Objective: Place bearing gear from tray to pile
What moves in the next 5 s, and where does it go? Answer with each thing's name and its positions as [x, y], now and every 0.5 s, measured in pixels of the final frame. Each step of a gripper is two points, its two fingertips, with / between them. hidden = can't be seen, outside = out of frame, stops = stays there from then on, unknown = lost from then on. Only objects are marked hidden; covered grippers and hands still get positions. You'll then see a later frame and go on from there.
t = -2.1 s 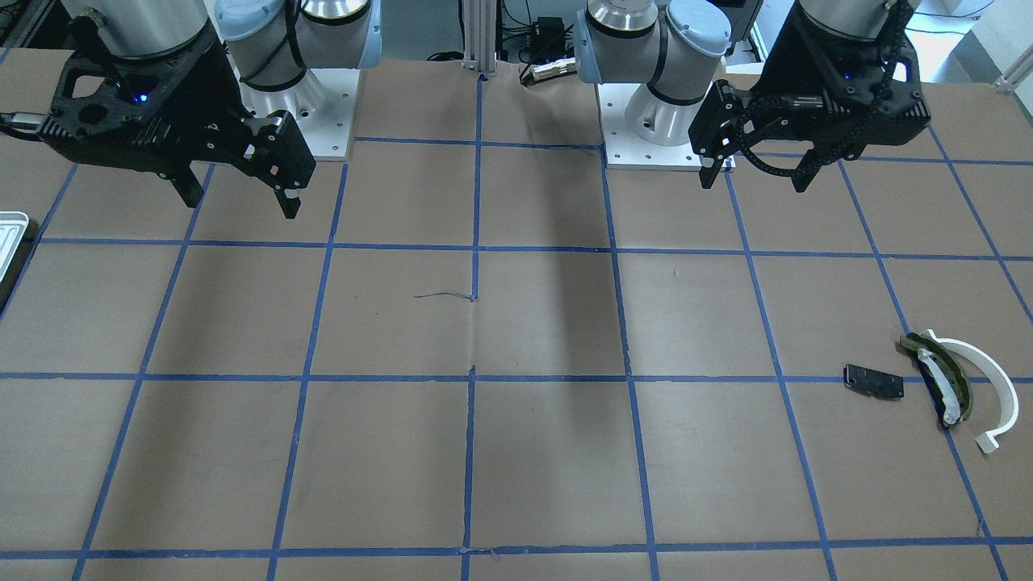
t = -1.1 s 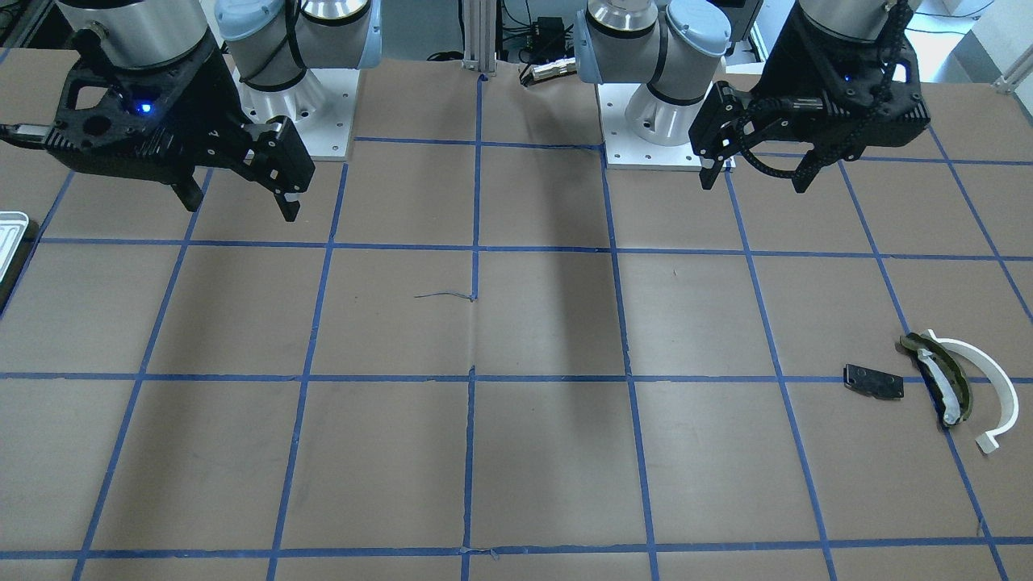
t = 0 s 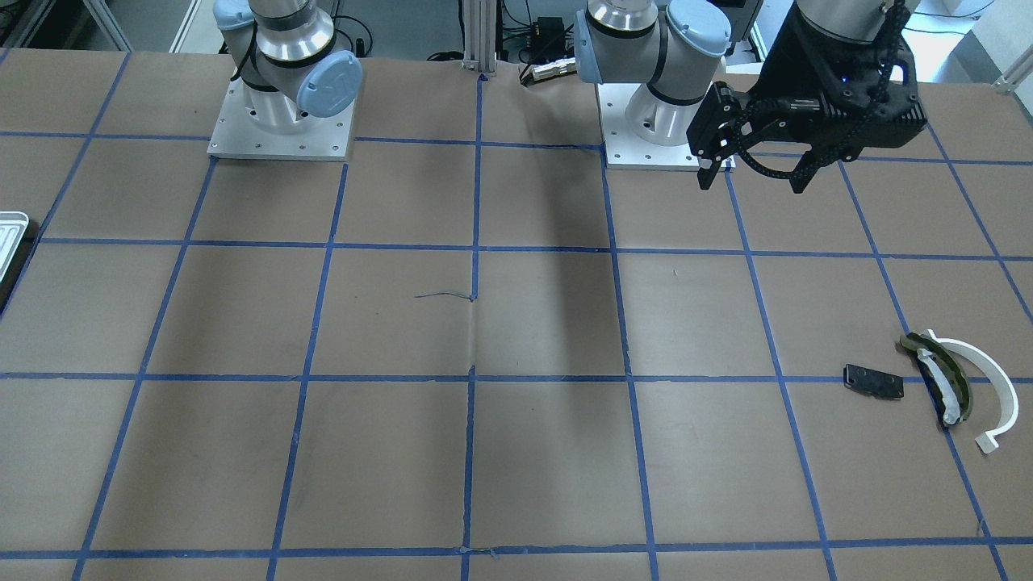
robot's right gripper: outside outside outside outside outside outside outside [100, 258]/[88, 259] [339, 283]/[329, 284] [477, 310]/[467, 311] [462, 323]/[414, 328]

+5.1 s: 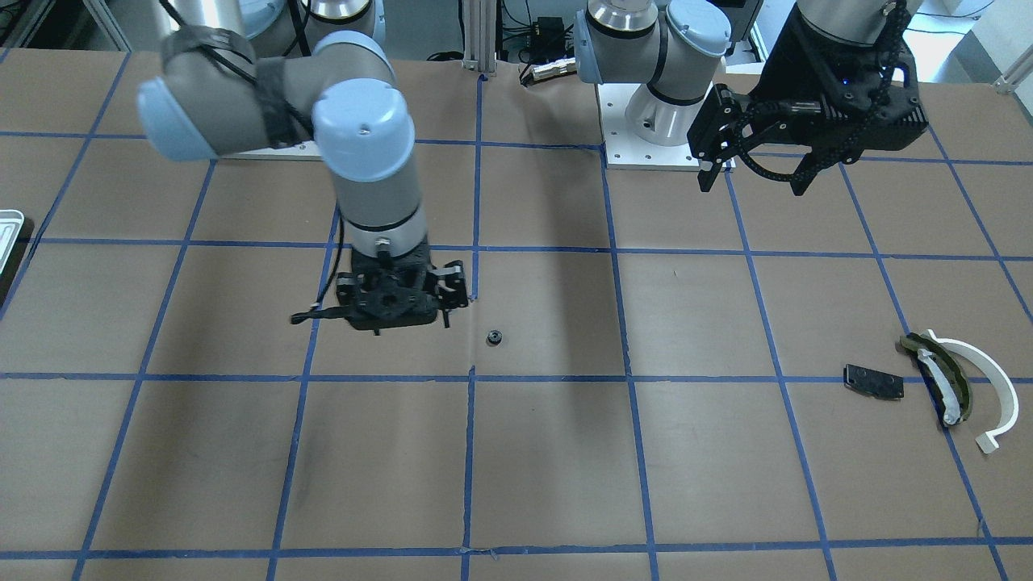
robot's left gripper: [790, 190]/[706, 187] [744, 208]/[665, 206] [598, 291]/[532, 292] [547, 322]/[486, 323] [515, 339]/[458, 337] [515, 341]/[463, 339] [506, 341]/[477, 340] [518, 344]/[500, 344] [614, 344]/[594, 343] [787, 331]/[768, 330] [862, 306]/[845, 303]
robot's right gripper: [444, 321]/[387, 327] [207, 294]/[121, 304] outside outside outside outside outside outside outside outside [144, 273]/[124, 276]

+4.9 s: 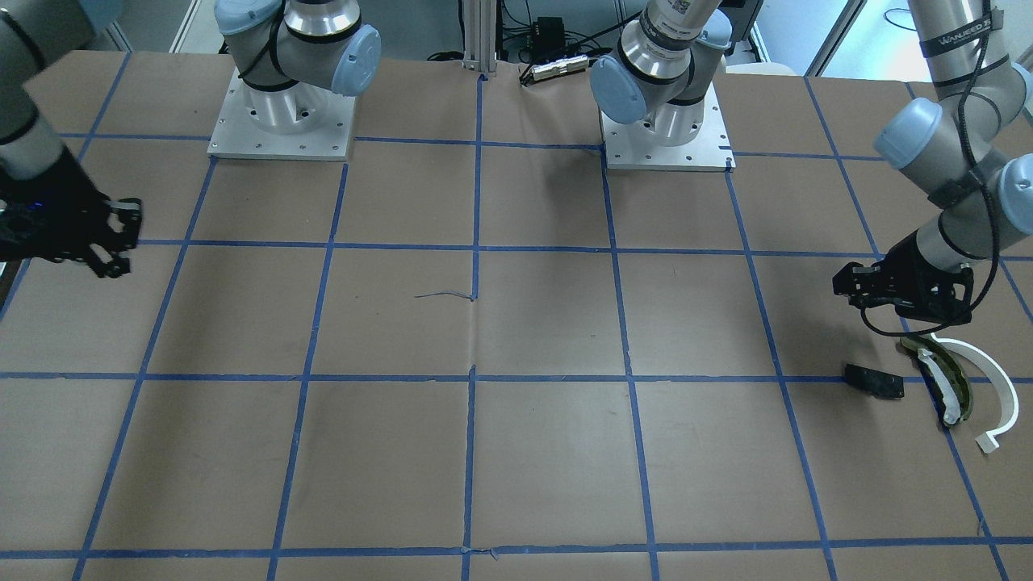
robot's left gripper: [858, 308]/[841, 305] [863, 314]/[847, 311] [863, 337]/[846, 334] [888, 341]/[837, 332] [805, 347]/[748, 338] [604, 349]/[547, 346] [530, 362]/[474, 363] [500, 375]/[447, 377] [484, 375]/[460, 376] [494, 375]/[475, 376] [648, 365]/[627, 365]
robot's right gripper: [120, 267]/[99, 271] [351, 315]/[334, 316] [471, 353]/[456, 354] [453, 358]/[401, 361] [310, 263]/[226, 268] [287, 213]/[198, 216] stops

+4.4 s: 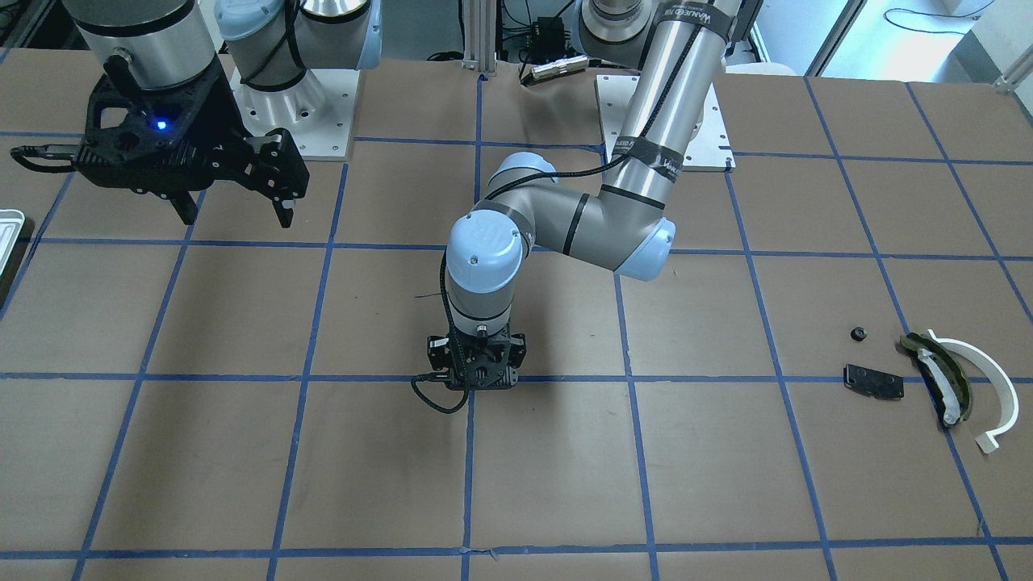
robot's left gripper: [485, 375]/[466, 375] [608, 373]/[587, 374] [763, 338]/[741, 338] [848, 311]/[828, 309] [866, 313]/[848, 311] [853, 332]/[836, 329] [859, 347]/[842, 345] [872, 345]/[838, 341] [869, 335]/[811, 333] [775, 267]/[705, 272] [735, 194]/[657, 190]

